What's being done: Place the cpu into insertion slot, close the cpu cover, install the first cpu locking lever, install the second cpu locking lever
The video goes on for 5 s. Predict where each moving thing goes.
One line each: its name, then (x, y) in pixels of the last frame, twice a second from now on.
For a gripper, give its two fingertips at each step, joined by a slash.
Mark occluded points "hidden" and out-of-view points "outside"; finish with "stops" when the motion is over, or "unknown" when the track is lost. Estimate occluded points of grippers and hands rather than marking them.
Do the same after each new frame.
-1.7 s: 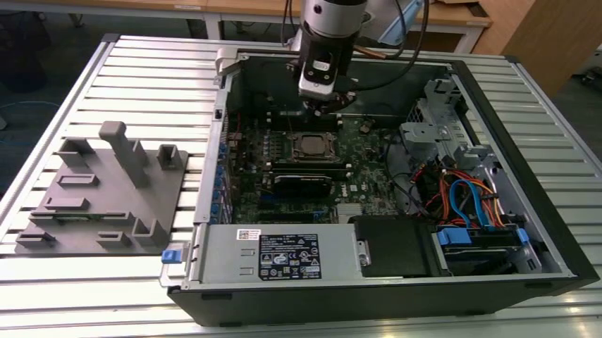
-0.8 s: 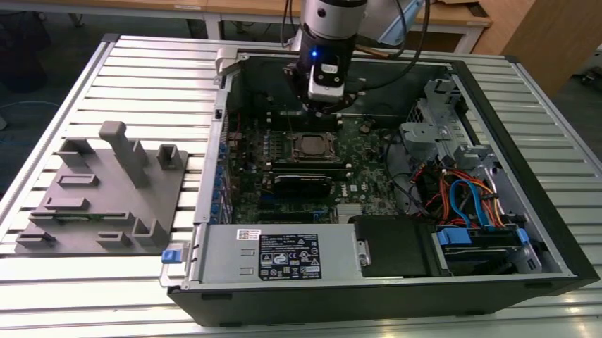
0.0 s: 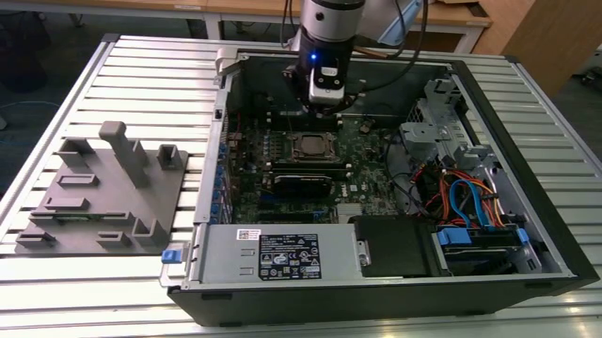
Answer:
gripper: (311, 131)/(311, 131) (310, 130)/(310, 130) (309, 130)/(309, 130) (309, 130)/(309, 130) (309, 130)/(309, 130) (308, 131)/(308, 131) (304, 131)/(304, 131) (303, 132)/(302, 132) (302, 132)/(302, 132) (302, 133)/(302, 133) (296, 133)/(296, 133)

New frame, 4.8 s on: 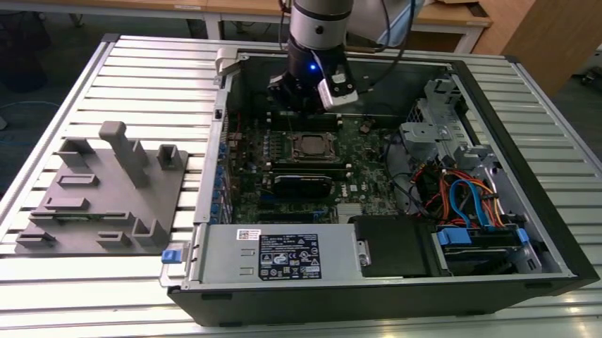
gripper: (300, 133)/(299, 133) (293, 133)/(293, 133) (288, 133)/(288, 133) (284, 133)/(284, 133) (284, 132)/(284, 132) (283, 130)/(283, 130) (281, 129)/(280, 129) (280, 127)/(280, 127) stops

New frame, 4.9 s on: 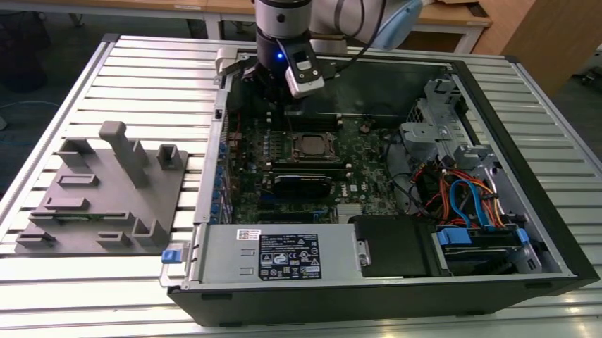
metal cpu locking lever: (289, 121) (289, 121) (289, 121) (289, 121) (290, 121) (291, 120) (292, 120) (293, 120) (294, 120) (300, 122) (306, 124)
gripper: (280, 124)/(280, 124) (281, 123)/(281, 123) (281, 123)/(281, 123) (282, 123)/(281, 123) (283, 123)/(283, 123) (286, 123)/(286, 123) (287, 123)/(287, 123) (289, 123)/(289, 123) (290, 123)/(290, 123) stops

